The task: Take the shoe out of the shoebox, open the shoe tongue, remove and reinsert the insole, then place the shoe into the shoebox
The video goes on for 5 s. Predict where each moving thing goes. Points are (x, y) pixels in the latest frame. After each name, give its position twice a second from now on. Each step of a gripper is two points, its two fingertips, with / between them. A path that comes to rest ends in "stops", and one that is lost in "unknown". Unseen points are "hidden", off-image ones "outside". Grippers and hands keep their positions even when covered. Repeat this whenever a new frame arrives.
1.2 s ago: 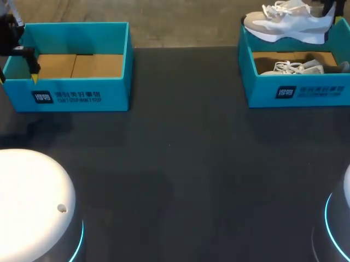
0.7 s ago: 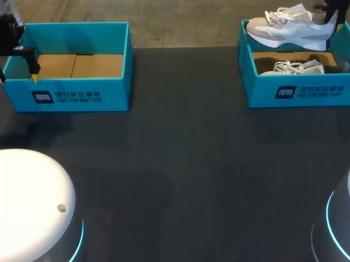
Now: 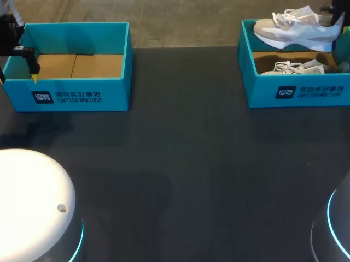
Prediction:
white and beige sneaker: (299, 31) (300, 34) (300, 37) (300, 39) (300, 40) (298, 42) (296, 46) (295, 49) (294, 52) stops
robot's right gripper: (338, 33)/(342, 33) (338, 34)/(342, 34) (339, 38)/(343, 38) (339, 40)/(343, 40) (338, 41)/(342, 41) (337, 43)/(341, 42) (334, 45)/(338, 44) (333, 49)/(336, 49) (331, 53)/(335, 52) stops

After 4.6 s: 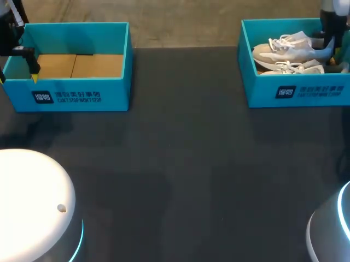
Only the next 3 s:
robot's right gripper: (330, 55)/(334, 54) (329, 54)/(333, 53) (324, 53)/(334, 51) (316, 49)/(340, 45) (316, 41)/(341, 37) (319, 33)/(345, 30) (309, 26)/(336, 23)

